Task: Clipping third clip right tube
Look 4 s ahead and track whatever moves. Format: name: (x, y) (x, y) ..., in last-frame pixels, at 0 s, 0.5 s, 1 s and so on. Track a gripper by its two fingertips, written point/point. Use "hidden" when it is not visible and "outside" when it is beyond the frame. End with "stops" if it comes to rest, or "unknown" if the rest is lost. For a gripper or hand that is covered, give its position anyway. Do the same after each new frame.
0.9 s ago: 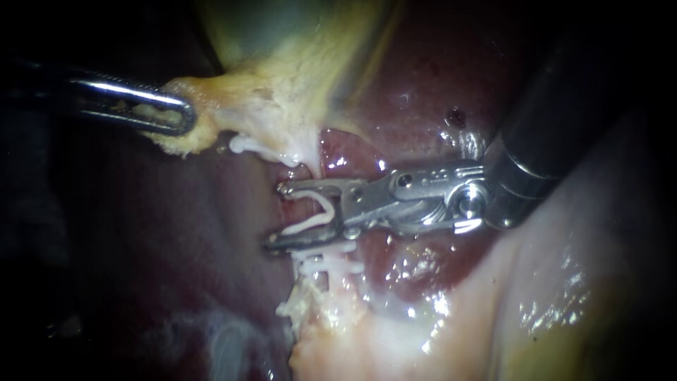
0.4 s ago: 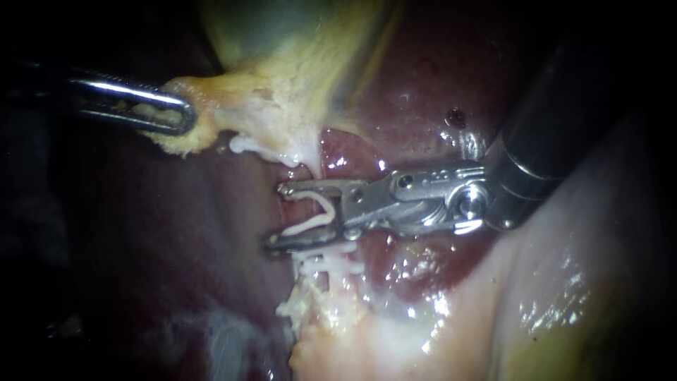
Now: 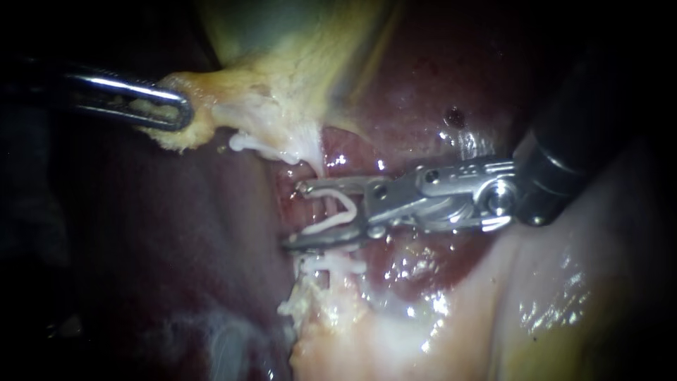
white surgical clip: (328, 212) (361, 192) (349, 185) (320, 188) (300, 192) (291, 193) (283, 186) stops
thin pink tissue tube: (324, 208) (320, 205) (319, 205) (317, 206) (310, 207) (301, 207) (298, 206) (300, 206) (304, 206)
right gripper: (298, 187)/(282, 244) (331, 169)/(317, 226) (323, 164)/(307, 218) (292, 165)/(278, 218) (266, 170)/(256, 221) (251, 176)/(245, 223) (243, 175)/(237, 210) (242, 178)/(237, 198) (243, 181)/(241, 193)

